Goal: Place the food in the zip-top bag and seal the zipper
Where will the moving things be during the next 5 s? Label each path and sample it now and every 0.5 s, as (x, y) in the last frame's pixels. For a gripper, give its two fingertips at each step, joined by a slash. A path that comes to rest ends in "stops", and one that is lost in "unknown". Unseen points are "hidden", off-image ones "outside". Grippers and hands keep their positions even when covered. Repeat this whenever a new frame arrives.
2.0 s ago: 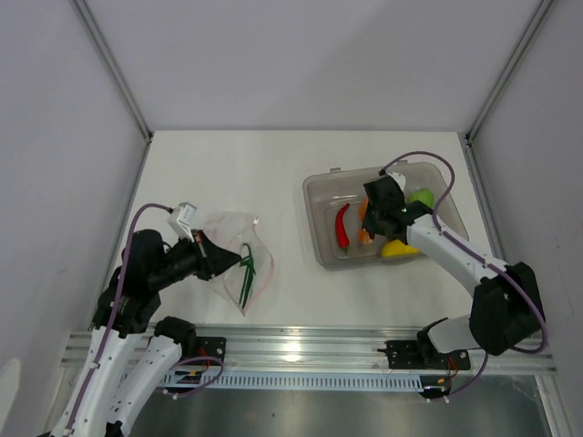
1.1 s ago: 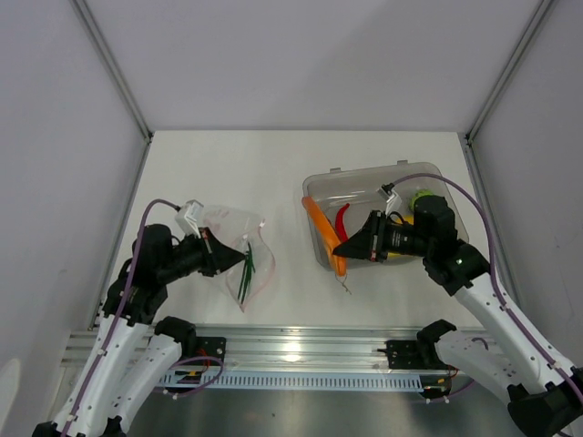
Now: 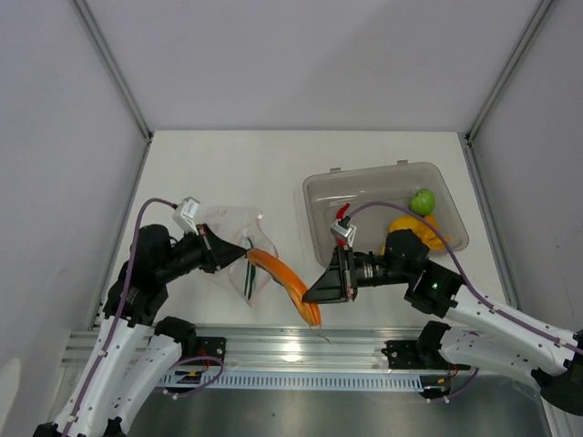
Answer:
clear zip-top bag: (237, 249) (240, 256) (240, 263) (240, 261) (240, 260) (241, 261) (242, 265) (238, 264) (235, 257) (241, 268) (244, 268)
green onion stalks: (250, 269) (254, 278) (246, 281) hidden hidden (250, 282) (253, 283) (252, 283) (249, 279) (251, 286) (251, 286)
orange and dark red food slice: (287, 285) (265, 276) (248, 280) (249, 283) (252, 283) (253, 284) (258, 287) (256, 288) (253, 282) (255, 290) (255, 290)
robot's left gripper: (245, 249)/(245, 249) (243, 254)/(243, 254) (242, 257)/(242, 257) (243, 257)/(243, 257) (244, 256)/(244, 256) (245, 258)/(245, 258) stops
robot's right gripper: (302, 300)/(303, 301) (272, 285)/(272, 286) (256, 261)/(268, 270) (261, 304)/(279, 295) (268, 312)/(285, 299) (266, 289)/(266, 289) (259, 284)/(259, 284) (264, 300)/(264, 300) (266, 293)/(266, 293) (276, 288)/(286, 280) (278, 284)/(291, 276)

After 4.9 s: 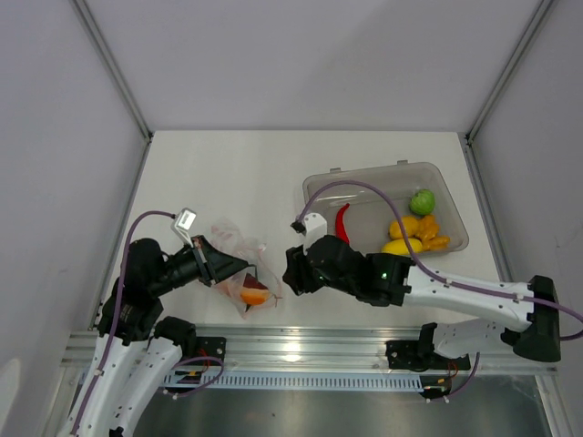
clear zip-top bag: (244, 268) (243, 268) (258, 267) (247, 265) (224, 267) (221, 277) (235, 280) (236, 275) stops
green onion stalks: (251, 286) (251, 286) (266, 280) (239, 264) (197, 253) (219, 271) hidden hidden hidden hidden hidden
orange and dark red food slice: (255, 290) (255, 290) (275, 291) (257, 296) (224, 302) (226, 310) (232, 304) (226, 300) stops
robot's left gripper: (247, 262)/(247, 262) (247, 262)/(247, 262) (233, 259)/(233, 259) (239, 264)/(239, 264) (227, 262)/(227, 262) (202, 260)/(202, 260) (219, 260)/(219, 260) (240, 255)/(240, 255) (242, 255)/(242, 255) stops
robot's right gripper: (284, 278)/(297, 270) (272, 283)/(281, 277) (258, 265)/(258, 265) (257, 250)/(257, 250) (257, 248)/(257, 248) (240, 257)/(240, 257) (256, 259)/(256, 259) (280, 252)/(303, 248) (337, 218)/(365, 218) (336, 234)/(357, 231) (339, 237)/(347, 236)

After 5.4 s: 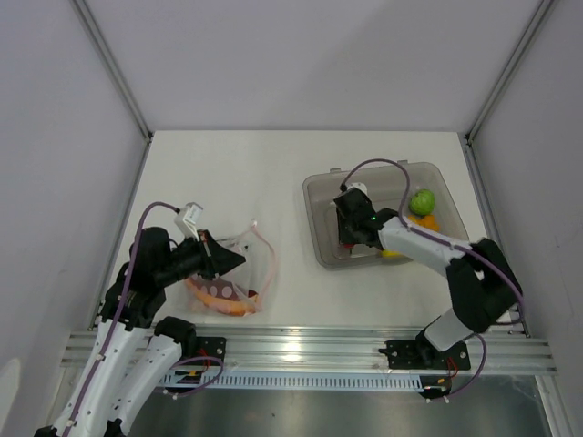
red chili pepper: (345, 229) (318, 253) (291, 277) (264, 301) (255, 297) (247, 297) (243, 298) (243, 299) (244, 299) hidden hidden
robot's left gripper: (244, 258)/(244, 258) (245, 259)/(245, 259) (243, 262)/(243, 262) (241, 265)/(241, 265) (241, 265)/(241, 265) (240, 265)/(240, 265) (241, 263)/(241, 263) (243, 263)/(243, 263) (244, 265)/(244, 265) (249, 267)/(249, 267) (254, 268)/(254, 268)
robot's right gripper: (343, 237)/(352, 236) (308, 268)/(313, 265) (277, 324)/(279, 320) (269, 313)/(273, 312) (243, 288)/(248, 289) (232, 283)/(246, 286) (256, 281)/(271, 279) (340, 246)/(367, 252) (389, 227)/(419, 243) (432, 217)/(455, 239) (423, 232)/(437, 245)

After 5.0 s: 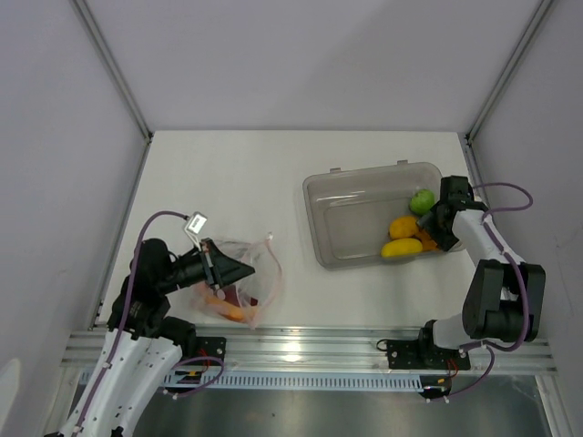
orange and dark red food slice: (230, 305) (229, 305) (227, 304) (226, 302) (226, 302) (226, 302) (226, 302) (226, 303) (227, 304) (227, 306) (246, 317)
knobbly orange ginger piece: (432, 235) (432, 240) (435, 241) (436, 239) (436, 239) (435, 238) (435, 238) (438, 234) (413, 229) (319, 239) (275, 275)
robot's right gripper: (423, 231)/(437, 245) (421, 240)/(432, 251) (417, 236)/(433, 251) (414, 232)/(436, 248) (417, 226)/(439, 240) (423, 222)/(444, 234) (422, 224)/(441, 235) (422, 223)/(442, 234) (420, 196)/(440, 208) (308, 224)/(320, 219) (268, 278)/(267, 263)

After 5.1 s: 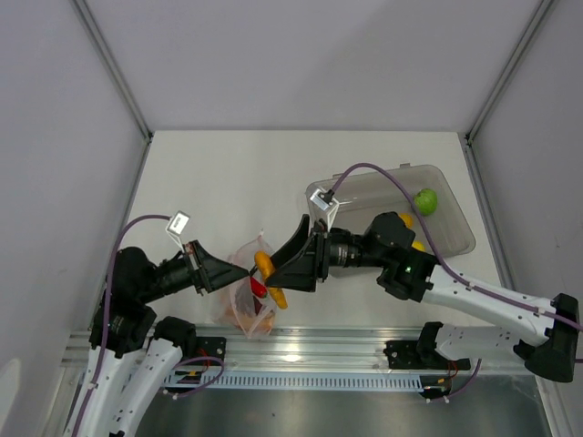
clear zip-top bag: (246, 290) (259, 291) (259, 288) (260, 287) (261, 286) (261, 287) (261, 288) (261, 289) (262, 289) (255, 288) (246, 287)
orange and dark red food slice: (249, 318) (268, 325) (268, 320) (265, 318) (263, 317) (264, 318) (266, 320) (266, 320) (267, 320) (258, 318) (246, 315)
knobbly orange ginger piece: (271, 280) (262, 274) (261, 266) (258, 283) (257, 294) (255, 295) (253, 297) (252, 297) (252, 297) (240, 297) (225, 298)
robot's right gripper: (264, 280)/(263, 266) (256, 270)/(256, 260) (254, 257)/(258, 251) (246, 277)/(257, 264) (260, 273)/(277, 257) (342, 210)/(372, 213) (406, 203)/(435, 222) (410, 205)/(436, 226) (395, 209)/(420, 227) (388, 223)/(411, 239) (388, 224)/(405, 234)

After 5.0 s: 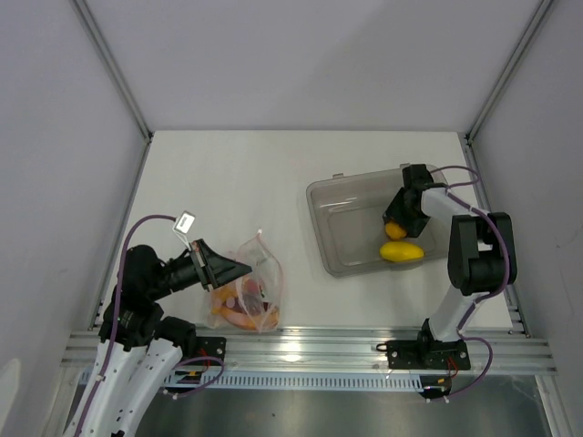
clear zip-top bag: (246, 287) (245, 287) (244, 287) (243, 286) (242, 283) (240, 272) (244, 280) (251, 298) stops
orange and dark red food slice: (246, 315) (245, 315) (245, 315) (244, 315) (244, 311) (241, 297) (253, 300) (268, 317) stops
red chili pepper: (252, 288) (251, 288) (250, 288) (248, 288) hidden hidden (254, 276) (261, 290) hidden hidden (265, 298)
knobbly orange ginger piece: (225, 298) (224, 298) (223, 298) (222, 298) (221, 296) hidden hidden (238, 320) (235, 324) stops
round orange fruit: (397, 228) (369, 215) (317, 247) (271, 280) (252, 278) (247, 278) (254, 265) (257, 264) (251, 294) (248, 314) (250, 311)
robot's right gripper: (388, 224)/(405, 234) (373, 196)/(394, 201) (309, 261)/(319, 243) (260, 301)/(270, 279) (243, 294)/(257, 276) (237, 294)/(253, 279) (248, 276)/(268, 262) (235, 287)/(250, 271) (237, 299)/(254, 277) (263, 281)/(285, 261) (342, 220)/(372, 221)

